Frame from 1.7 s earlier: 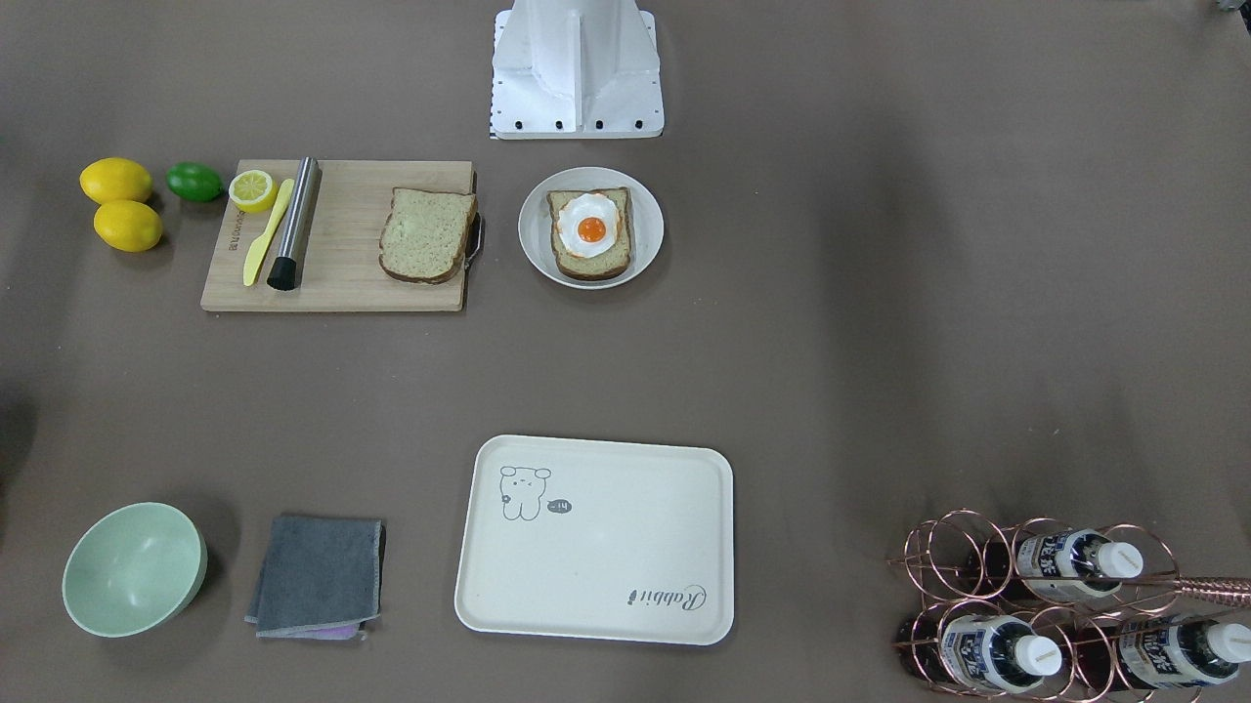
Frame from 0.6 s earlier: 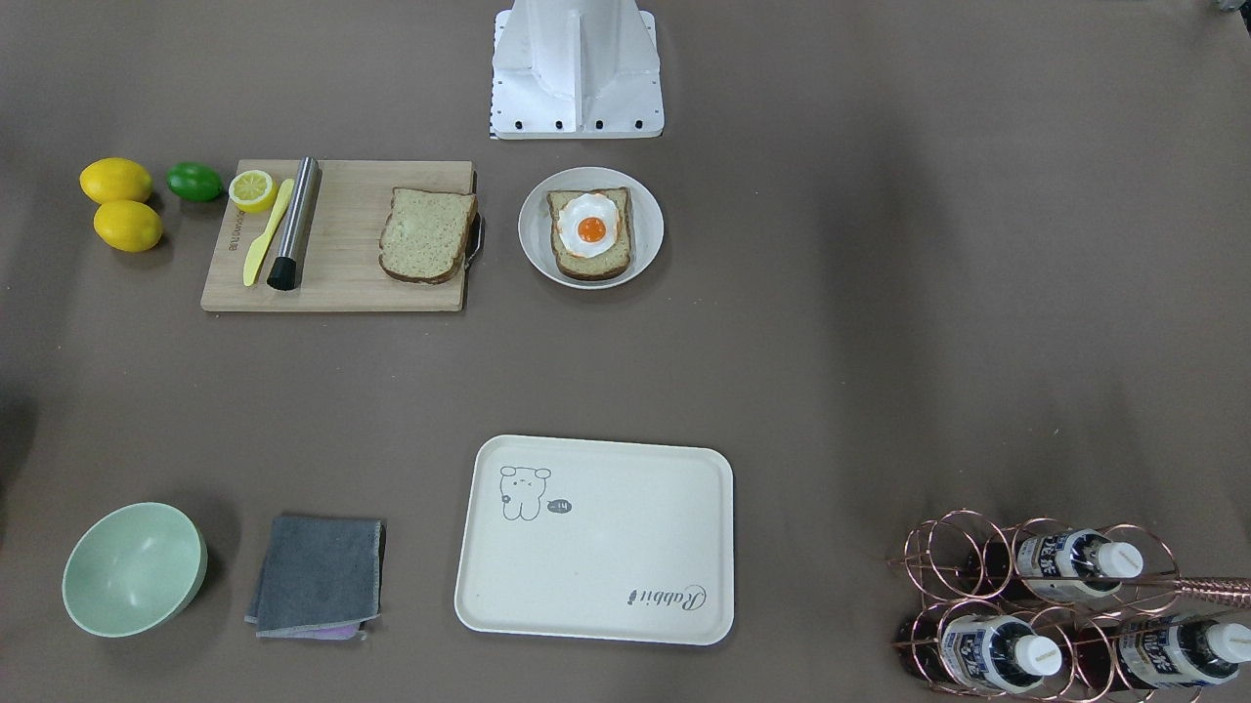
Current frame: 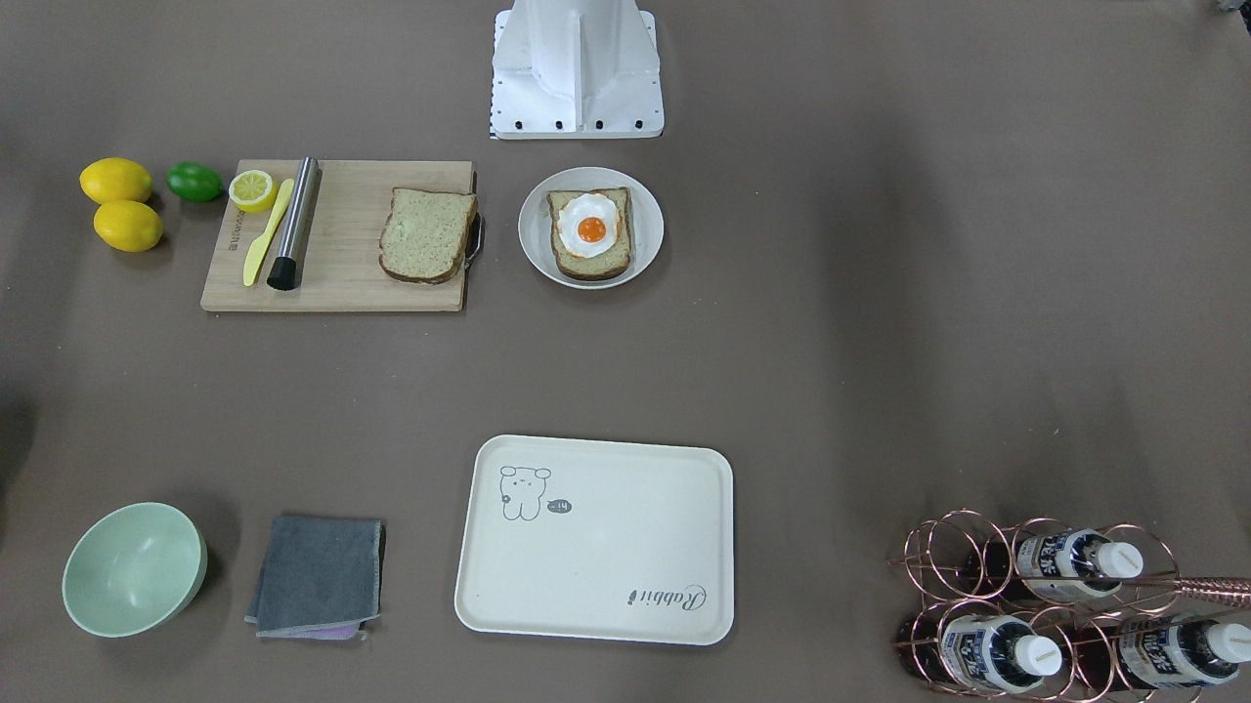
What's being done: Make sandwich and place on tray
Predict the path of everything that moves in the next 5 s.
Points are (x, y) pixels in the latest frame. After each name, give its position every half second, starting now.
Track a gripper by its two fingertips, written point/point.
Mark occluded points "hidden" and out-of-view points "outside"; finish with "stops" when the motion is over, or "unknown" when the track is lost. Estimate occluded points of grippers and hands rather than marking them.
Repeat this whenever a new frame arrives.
robot's left gripper: outside outside outside outside outside outside outside outside/(1187, 236) (1105, 284)/(1034, 244) (914, 276)/(847, 245) (794, 263)/(728, 238)
robot's right gripper: outside outside outside outside outside outside outside outside outside (121, 310)/(39, 315) (304, 293)/(232, 290)

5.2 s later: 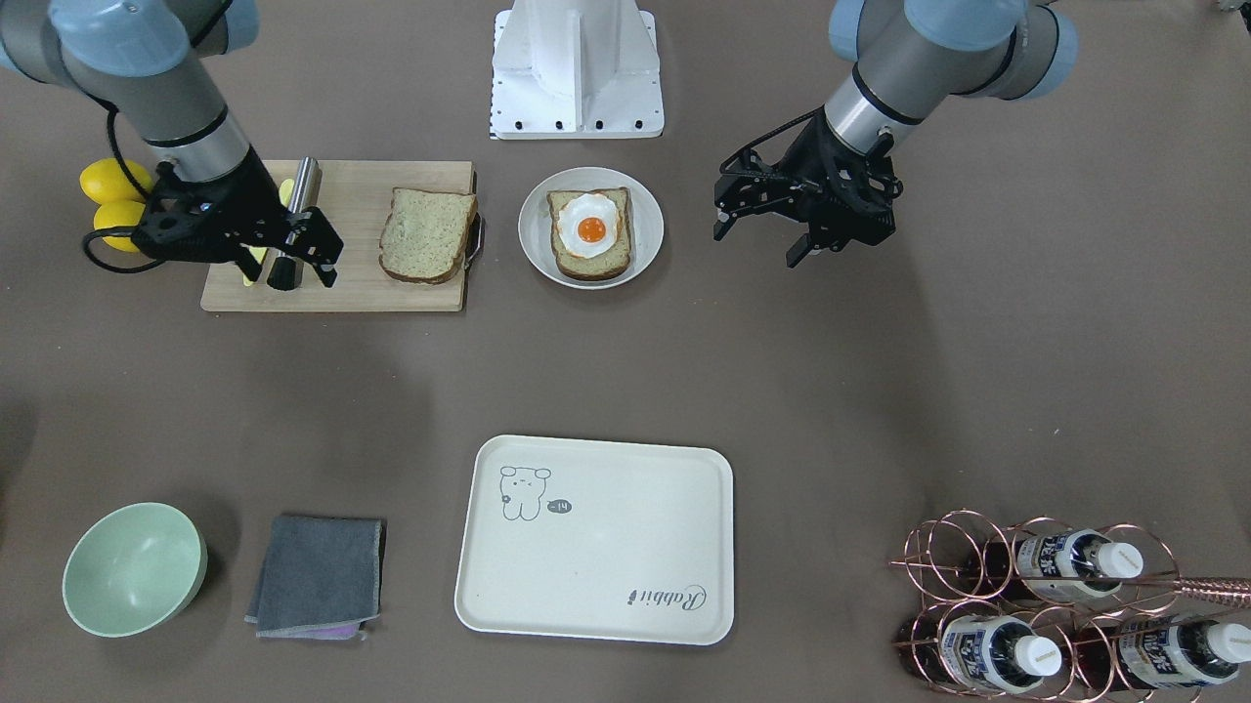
plain bread slice: (426, 234) (426, 234) (426, 234) (426, 234) (426, 234) (426, 234) (427, 234) (428, 234) (467, 216) (507, 198) (545, 187)
robot's right gripper: (346, 280)/(279, 275) (395, 263)/(342, 255) (395, 268)/(366, 264) (399, 263)/(371, 260) (398, 261)/(371, 258) (404, 259)/(377, 256) (400, 257)/(390, 256) (393, 251)/(390, 251) (382, 237)/(378, 237) (434, 199)/(431, 200) (525, 202)/(522, 203)

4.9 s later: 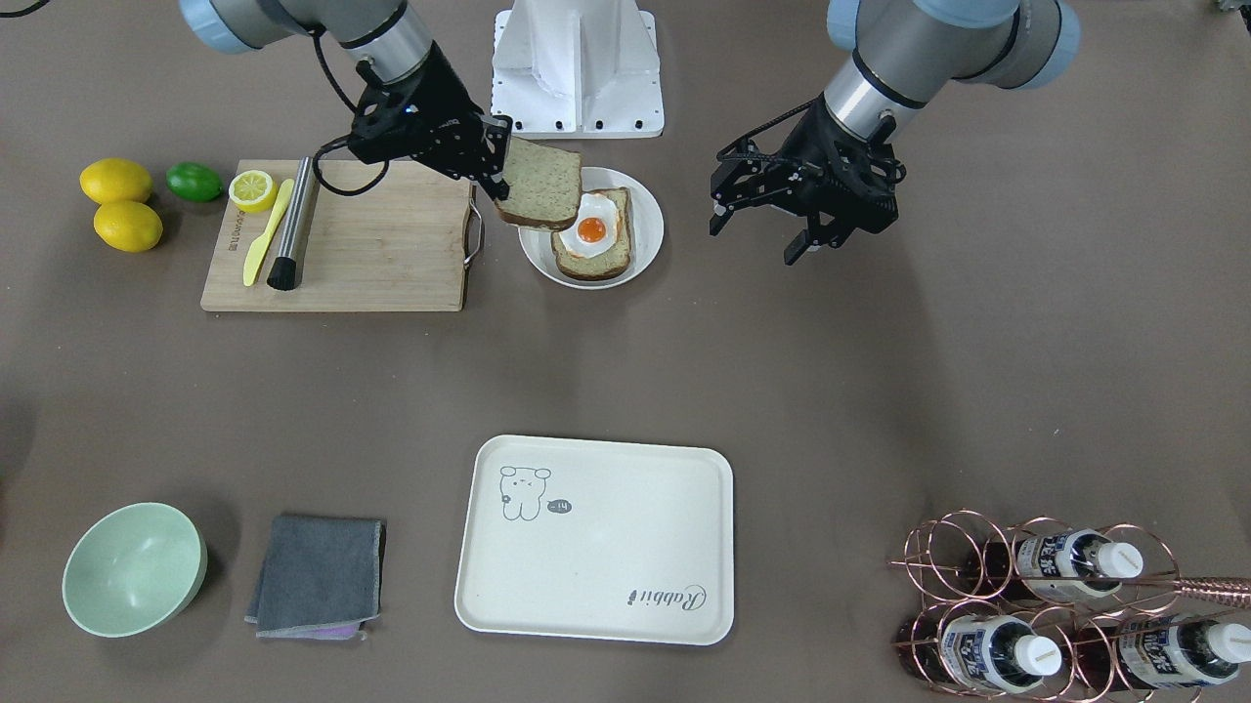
plain bread slice: (538, 184) (571, 196) (598, 207) stops
robot's left gripper: (784, 259)/(717, 233) (784, 258)/(717, 231) (785, 258)/(718, 232) (785, 260)/(718, 234) (784, 260)/(717, 234) (778, 260)/(711, 234) (764, 256)/(699, 230) (742, 246)/(679, 221) (736, 240)/(675, 216) (705, 225)/(649, 203) (691, 230)/(643, 211)
robot's right gripper: (506, 199)/(503, 200) (563, 217)/(560, 218) (572, 225)/(569, 225) (572, 228)/(567, 230) (569, 230)/(521, 241) (441, 280)/(376, 285) (242, 327)/(163, 327) outside outside outside outside

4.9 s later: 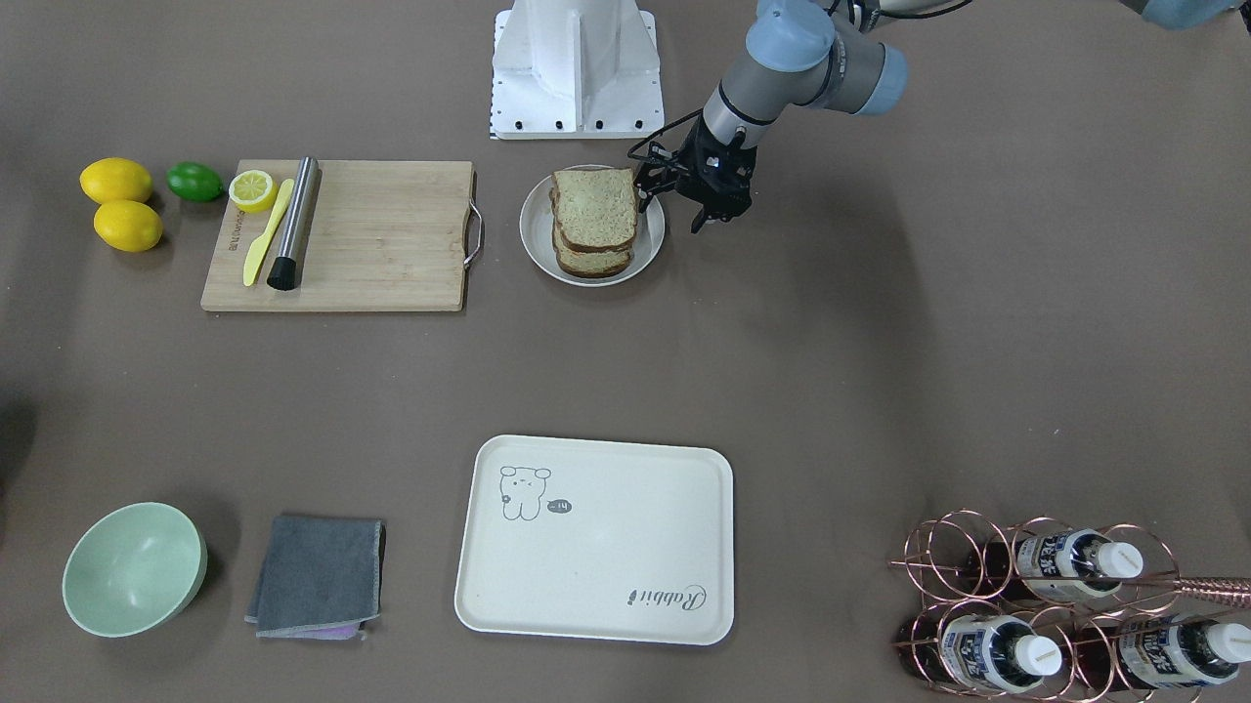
plain bread slice: (596, 209) (596, 209) (596, 209) (596, 209) (596, 209) (594, 209) (602, 223) (612, 240) (624, 326) (637, 413) (621, 472)
round white plate: (592, 225) (592, 225) (592, 225) (592, 225) (591, 225) (588, 225) (598, 239) (610, 257) (623, 343) (637, 430) (621, 489)
bread slice with fried egg: (592, 230) (592, 230) (592, 230) (592, 230) (591, 230) (588, 230) (597, 245) (608, 263) (622, 350) (637, 438) (622, 497)
robot's left gripper: (693, 228)/(643, 209) (681, 231)/(650, 219) (675, 232)/(653, 224) (671, 232)/(654, 226) (670, 234)/(654, 228) (658, 236)/(651, 233) (659, 242)/(657, 242) (684, 265)/(682, 264) (698, 329)/(697, 328) (726, 423)/(725, 423) (721, 493)/(719, 493)

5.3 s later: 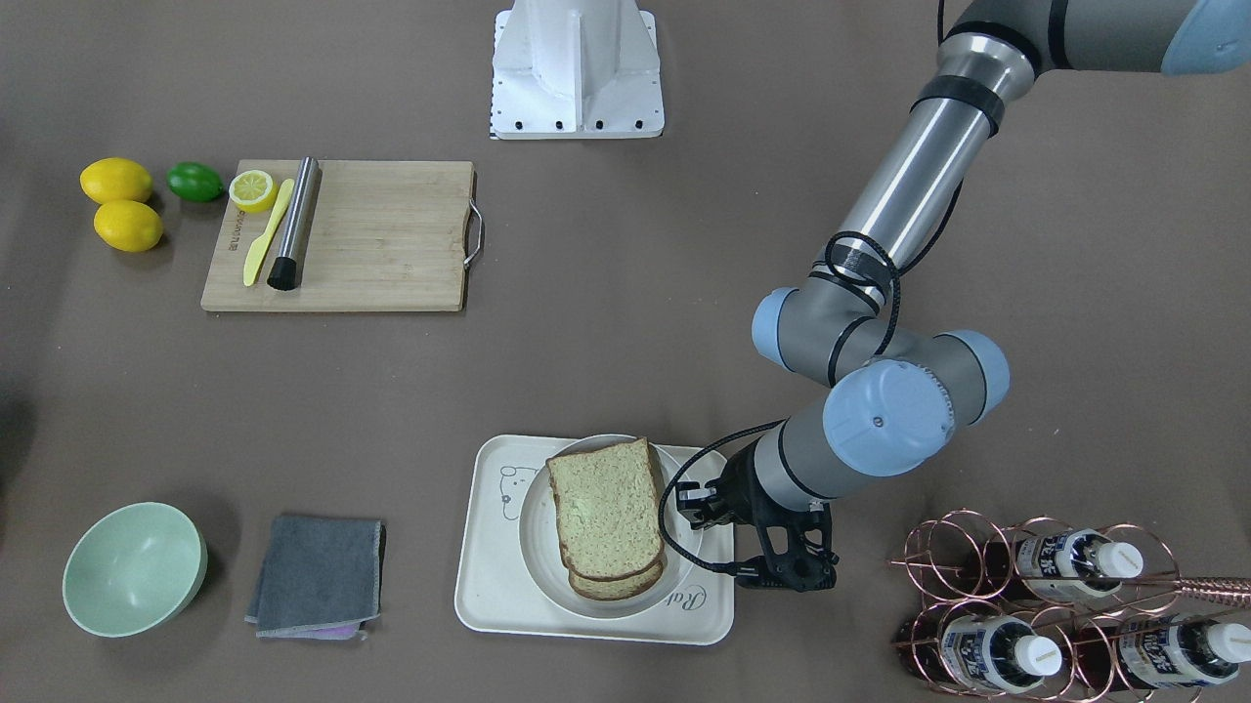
robot's left gripper: (703, 515)/(701, 515) (696, 522)/(688, 522) (729, 521)/(664, 515) (787, 444)/(720, 434) (887, 332)/(824, 317) (1075, 284)/(1011, 260) (1237, 261)/(1162, 234) outside outside stops

